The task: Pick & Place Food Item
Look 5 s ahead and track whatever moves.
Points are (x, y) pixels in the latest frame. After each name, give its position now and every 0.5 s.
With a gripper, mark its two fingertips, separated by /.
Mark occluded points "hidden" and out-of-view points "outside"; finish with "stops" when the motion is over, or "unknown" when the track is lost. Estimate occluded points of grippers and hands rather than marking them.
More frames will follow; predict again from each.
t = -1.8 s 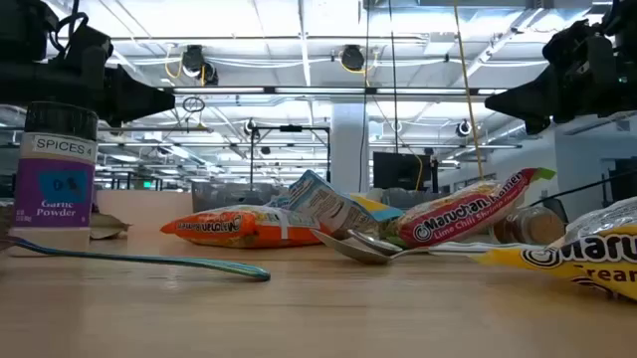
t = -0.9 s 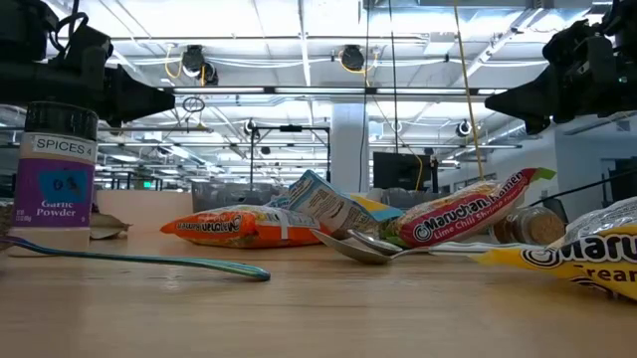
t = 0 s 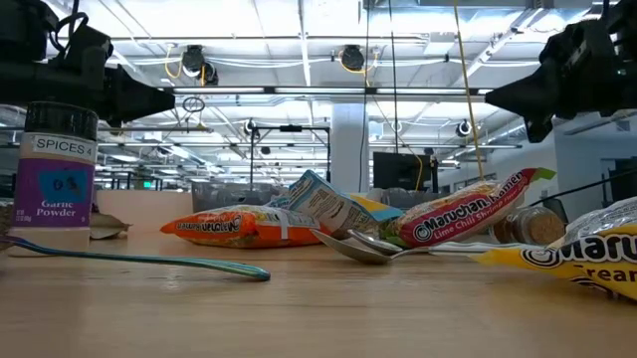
robot's left gripper: (178, 105)/(178, 100) (178, 105)/(178, 100) (178, 105)/(178, 100) (176, 66)/(172, 48) (159, 17)/outside (148, 11)/outside (212, 55)/(216, 39) (257, 112)/(269, 81) (296, 90)/(308, 51) (291, 64)/(307, 16) (290, 60)/(303, 9)
robot's right gripper: (486, 98)/(486, 98) (499, 6)/(499, 6) outside (349, 10)/(349, 10) (350, 4)/(350, 5) outside (350, 2)/(350, 2) outside/(345, 21) outside outside/(413, 34) (380, 3)/(376, 34)

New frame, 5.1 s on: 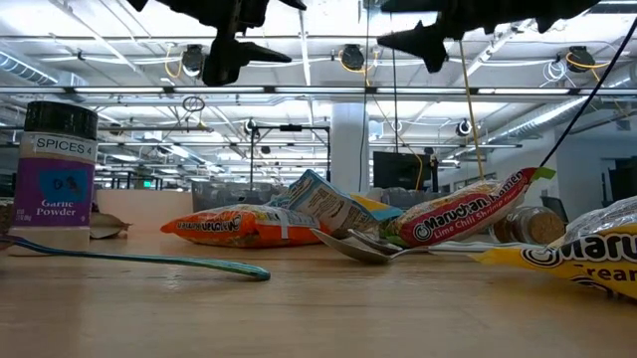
glass spice jar with green label: hidden hidden hidden hidden hidden hidden hidden hidden hidden (394, 126) (370, 72)
robot's left gripper: (290, 60)/(303, 9) (296, 81)/(305, 46) (304, 76)/(309, 48) (305, 78)/(311, 48) (304, 78)/(311, 48) (304, 78)/(311, 48) (304, 79)/(311, 48) (298, 87)/(307, 57) stops
robot's right gripper: (380, 14)/(377, 45) (383, 50)/(386, 76) (404, 102)/(408, 117) (417, 173)/(415, 178) (441, 208)/(436, 208) (454, 215)/(443, 210) (456, 233)/(443, 225) (453, 235)/(442, 228) (451, 231)/(444, 226) (428, 160)/(425, 161) (387, 77)/(386, 86)

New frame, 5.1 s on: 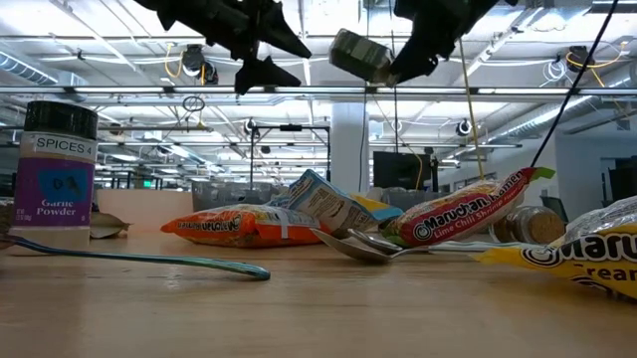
glass spice jar with green label: (364, 59) (355, 59) (354, 59) (347, 48) (343, 44) (345, 49) (346, 52) (336, 48) (306, 18) (298, 13) (305, 17)
robot's left gripper: (301, 81)/(310, 54) (304, 38)/(310, 16) (339, 30)/(341, 5) (340, 39)/(343, 15) (337, 62)/(340, 39) (339, 62)/(343, 39) (336, 62)/(339, 45) (333, 63)/(335, 46) (292, 24)/(296, 7) (289, 18)/outside (301, 33)/(297, 5)
robot's right gripper: (390, 74)/(388, 84) (386, 72)/(382, 84) (386, 74)/(382, 86) (376, 59)/(371, 72) (371, 56)/(367, 69) (379, 66)/(373, 77) (376, 65)/(372, 76) (375, 53)/(370, 70) (395, 4)/(396, 23) (376, 11)/(381, 37) (375, 30)/(378, 65)

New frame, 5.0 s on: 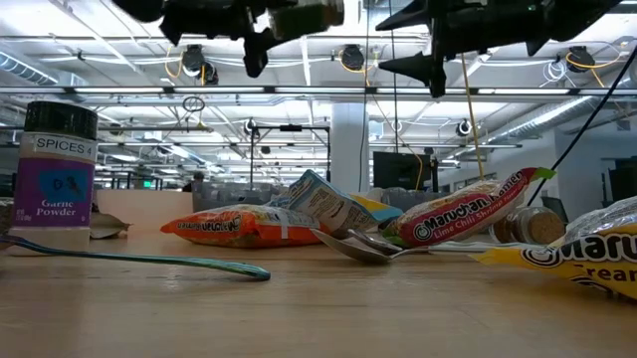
glass spice jar with green label: (306, 17) (288, 9) (299, 6) (316, 6) (333, 6) (341, 6) (342, 6) (345, 8) (362, 9) (374, 40) (355, 19)
robot's left gripper: (300, 31)/(295, 2) (286, 21)/outside (301, 17)/outside (339, 3)/outside (345, 16)/outside (347, 19)/outside (348, 18)/outside (350, 24)/outside (357, 21)/outside outside outside
robot's right gripper: (375, 29)/(378, 64) (365, 16)/(368, 51) (342, 17)/(348, 50) outside/(348, 29) outside/(350, 14) outside/(347, 18) outside/(346, 16) outside/(346, 20) (367, 4)/(369, 26) (371, 22)/(374, 41) (353, 11)/(353, 30)

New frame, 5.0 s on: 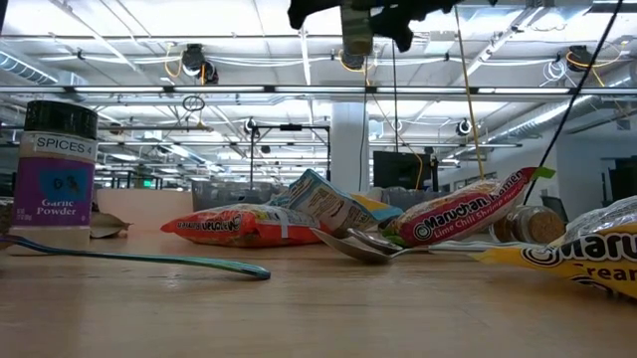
glass spice jar with green label: (356, 19) (345, 25) (344, 22) (345, 21) (346, 22) (347, 23) (347, 28) (344, 31) (310, 51) (264, 85) (251, 133)
robot's left gripper: outside (335, 10)/outside (347, 12)/outside (347, 12)/outside (347, 13)/outside (347, 8)/outside (349, 13)/outside (346, 19)/outside (318, 30)/(319, 12) (265, 73)/(268, 60) (260, 120)/(264, 107)
robot's right gripper: (354, 9)/(354, 29) (342, 12)/(342, 32) (341, 10)/(341, 31) (342, 9)/(341, 30) (342, 9)/(341, 30) (343, 10)/(342, 31) (343, 12)/(342, 33) (341, 9)/(341, 36) (347, 6)/(348, 34) (356, 12)/(359, 37) (357, 36)/(361, 62)

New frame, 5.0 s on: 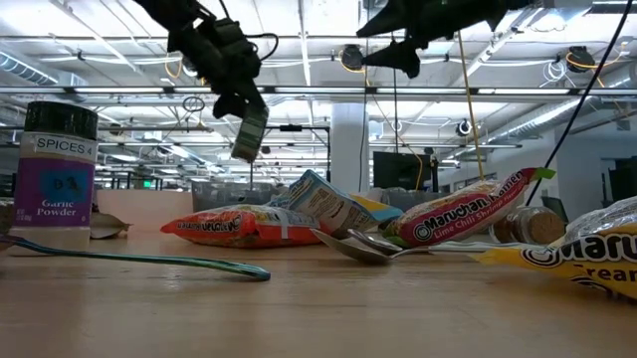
glass spice jar with green label: (251, 133) (247, 130) (232, 126) (226, 148) (226, 169) (226, 178) (225, 184) (226, 189) (225, 193) (225, 195) (228, 199)
robot's left gripper: (260, 120)/(264, 107) (250, 113)/(256, 100) (230, 101)/(239, 87) (220, 133)/(235, 125) (221, 155)/(240, 148) (227, 162)/(245, 159) (221, 165)/(240, 162) (224, 172)/(243, 170) (223, 178)/(242, 176) (221, 177)/(240, 176) (227, 182)/(245, 180)
robot's right gripper: (357, 36)/(361, 62) (354, 45)/(359, 74) (354, 46)/(362, 72) (353, 45)/(361, 71) (357, 56)/(367, 78) (360, 61)/(369, 83) stops

